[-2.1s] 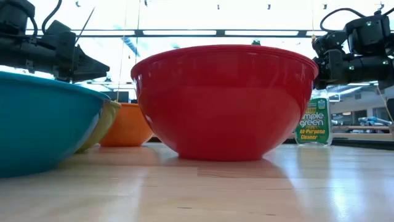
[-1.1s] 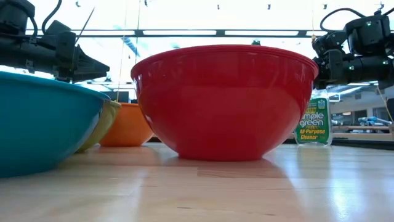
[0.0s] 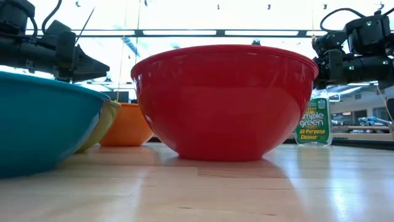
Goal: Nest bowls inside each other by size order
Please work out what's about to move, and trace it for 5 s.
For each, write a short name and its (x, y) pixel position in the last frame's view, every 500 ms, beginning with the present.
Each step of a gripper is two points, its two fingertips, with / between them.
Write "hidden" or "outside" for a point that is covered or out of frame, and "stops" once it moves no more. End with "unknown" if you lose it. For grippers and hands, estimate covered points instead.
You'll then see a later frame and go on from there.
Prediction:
yellow-green bowl: (73, 125) (73, 125) (73, 125) (73, 125) (73, 125) (73, 125) (73, 125) (73, 125) (72, 125) (72, 125) (64, 125)
robot's left gripper: (106, 73)/(109, 69) (106, 49)/(106, 35) (105, 44)/(103, 28) (99, 13)/outside (97, 22)/(97, 6) (104, 32)/(108, 18) (115, 41)/(121, 30) (117, 47)/(125, 37) (116, 47)/(125, 38) (114, 49)/(123, 41) (114, 50)/(123, 41)
robot's right gripper: (278, 77)/(276, 80) (278, 57)/(277, 60) (290, 32)/(289, 42) (267, 27)/(265, 37) (227, 22)/(229, 31) (206, 21)/(210, 29) (200, 30)/(205, 38) (168, 75)/(179, 84) (152, 104)/(165, 112) (153, 118)/(162, 122) (162, 123)/(162, 123)

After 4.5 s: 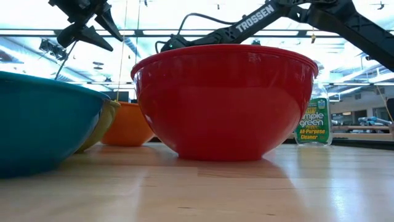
orange bowl: (123, 123) (126, 120) (128, 112) (147, 88) (174, 44) (193, 15) hidden hidden hidden hidden hidden
yellow-green bowl: (72, 125) (64, 125) stops
robot's left gripper: (114, 49)/(123, 41) (114, 50)/(123, 41) (113, 46)/(121, 37) (109, 63)/(116, 57) (130, 21)/(133, 7) (144, 17)/(145, 0) (156, 42)/(159, 24) (159, 36)/(162, 18) (152, 34)/(154, 16) (95, 93)/(102, 84) (69, 116)/(71, 113)
robot's right gripper: (153, 118)/(162, 122) (162, 123)/(162, 123) (162, 119)/(162, 119) (176, 98)/(176, 99) (194, 60)/(195, 60) (216, 43)/(216, 44) (227, 94)/(227, 95) (228, 105)/(230, 106) (229, 83)/(236, 88) (226, 46)/(231, 51) (220, 45)/(225, 50)

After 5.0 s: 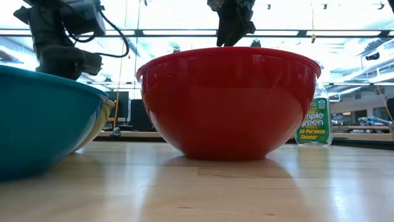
yellow-green bowl: (64, 125) (64, 125) (80, 126) (125, 87) (177, 39) (202, 63) hidden hidden hidden hidden hidden
robot's left gripper: (69, 116)/(71, 113) (63, 125)/(64, 124) (65, 122)/(65, 122) (96, 73)/(96, 73) (175, 57)/(175, 57) (213, 90)/(213, 90) (217, 102)/(220, 100) (213, 74)/(217, 66) (200, 75)/(194, 62) (119, 61)/(111, 47) (49, 94)/(35, 77)
robot's right gripper: (220, 45)/(225, 50) (216, 47)/(222, 51) (217, 48)/(223, 52) (231, 46)/(237, 50) (263, 60)/(269, 65) (274, 45)/(280, 51) (274, 43)/(279, 49) (274, 43)/(279, 49) (273, 43)/(279, 49) (272, 42)/(277, 48) (263, 46)/(269, 52)

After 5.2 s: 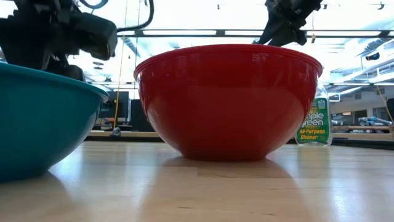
blue bowl: (17, 120) (17, 121) (47, 76) (142, 22) (212, 44) hidden hidden hidden hidden hidden hidden
robot's left gripper: (45, 112)/(32, 98) (31, 132)/(29, 130) (14, 81)/(14, 80) (157, 38)/(157, 38) (203, 94)/(203, 94) (206, 112)/(207, 110) (200, 98)/(209, 88) (202, 53)/(205, 44) (177, 46)/(182, 35) (169, 45)/(174, 35) (169, 45)/(174, 36)
robot's right gripper: (259, 45)/(264, 51) (257, 43)/(261, 49) (255, 42)/(258, 48) (254, 43)/(258, 49) (261, 50)/(265, 55) (264, 52)/(268, 57) (263, 54)/(267, 59) (262, 101)/(263, 102) (265, 134)/(264, 130) (262, 138)/(261, 135) (264, 135)/(264, 135)

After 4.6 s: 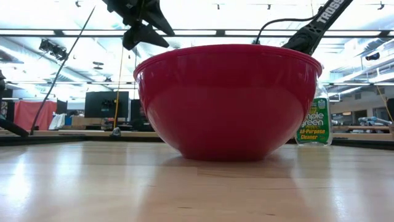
robot's left gripper: (169, 45)/(174, 35) (168, 46)/(173, 37) (169, 48)/(173, 38) (171, 40)/(175, 29) (173, 35)/(177, 23) (169, 37)/(173, 25) (159, 8)/outside (156, 0)/outside (133, 24)/(133, 13) (114, 44)/(113, 33) (107, 62)/(106, 51)
robot's right gripper: (262, 137)/(261, 135) (263, 130)/(263, 129) (253, 58)/(252, 59) (217, 47)/(216, 48) (227, 111)/(226, 111) (235, 106)/(228, 108) (236, 31)/(236, 43) (264, 4)/(266, 21) (291, 1)/(292, 20) (299, 12)/(299, 30) (296, 29)/(296, 47)

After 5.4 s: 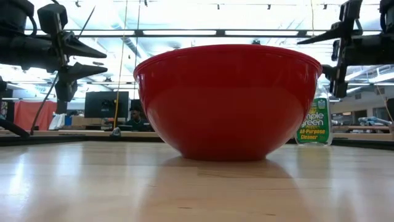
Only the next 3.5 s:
robot's right gripper: (296, 46)/(295, 64) (295, 53)/(295, 69) (297, 73)/(295, 75) stops

